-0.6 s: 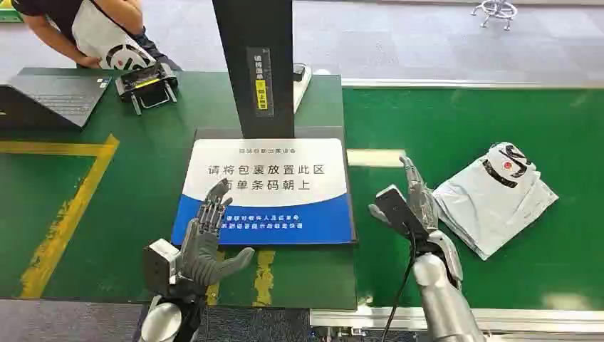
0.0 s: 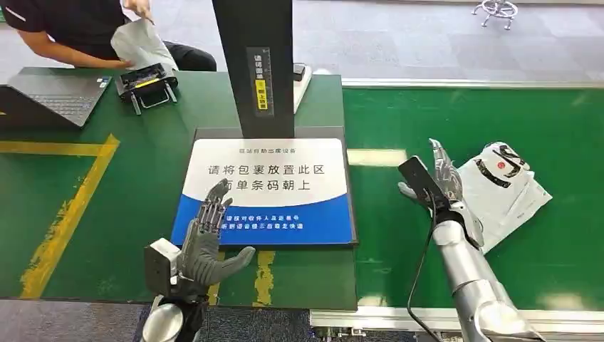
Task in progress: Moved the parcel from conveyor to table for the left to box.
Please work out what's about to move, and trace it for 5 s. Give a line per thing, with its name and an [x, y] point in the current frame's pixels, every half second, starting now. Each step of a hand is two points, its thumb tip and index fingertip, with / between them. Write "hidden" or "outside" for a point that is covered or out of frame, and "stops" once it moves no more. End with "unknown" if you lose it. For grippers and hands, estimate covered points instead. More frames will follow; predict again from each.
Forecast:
white plastic parcel with black and red print: [488, 198] [481, 198] [475, 197] [470, 197] [465, 198] [462, 198] [451, 192] [436, 185] [394, 195] [326, 201] [311, 190]
white printed mailer bag: [143, 49] [157, 32] [168, 22] [165, 41] [144, 60] hidden hidden hidden [217, 67] hidden hidden
left robot hand: [253, 249]/[226, 180] [250, 248]/[224, 180] [249, 247]/[223, 179] [251, 244]/[223, 176] [250, 245]/[223, 177] [249, 245]/[222, 179] [248, 247]/[221, 182] [247, 249]/[220, 182] [252, 248]/[225, 179] [251, 253]/[222, 180] [231, 262]/[193, 187]
right robot hand: [399, 185]/[431, 140] [426, 198]/[463, 154] [446, 212]/[482, 171] [439, 228]/[460, 192] [438, 229]/[459, 195] [437, 229]/[453, 199] [442, 211]/[454, 190] [458, 190]/[468, 180] [428, 202]/[433, 191] [351, 201]/[352, 187] [319, 189]/[321, 176]
human hand on the left: [129, 62]/[132, 66] [141, 45]/[144, 50] [146, 29]/[151, 36] [133, 25]/[143, 35] [134, 44]/[138, 52] [126, 55]/[130, 61] [117, 63]/[121, 67] [99, 65]/[105, 69] [83, 67]/[89, 71] outside [109, 58]/[113, 64]
human hand on the right: [139, 9]/[153, 23] [138, 17]/[150, 23] [137, 23]/[148, 26] [135, 28]/[147, 39] [134, 48]/[141, 55] [131, 60]/[136, 66] [142, 68]/[148, 73] [176, 68]/[181, 74] [197, 67]/[198, 73] outside outside

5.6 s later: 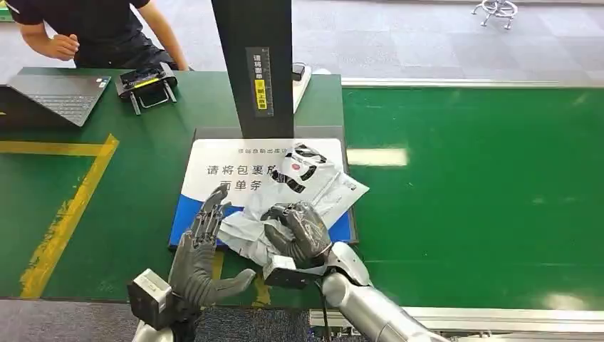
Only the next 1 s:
left robot hand: [253, 272]/[226, 186] [263, 274]/[239, 191] [270, 271]/[248, 189]
right robot hand: [267, 228]/[263, 214] [258, 233]/[267, 175] [283, 195]/[314, 134]
human hand on the left: [75, 37]/[77, 45] [82, 63]/[71, 72] [83, 64]/[73, 75]

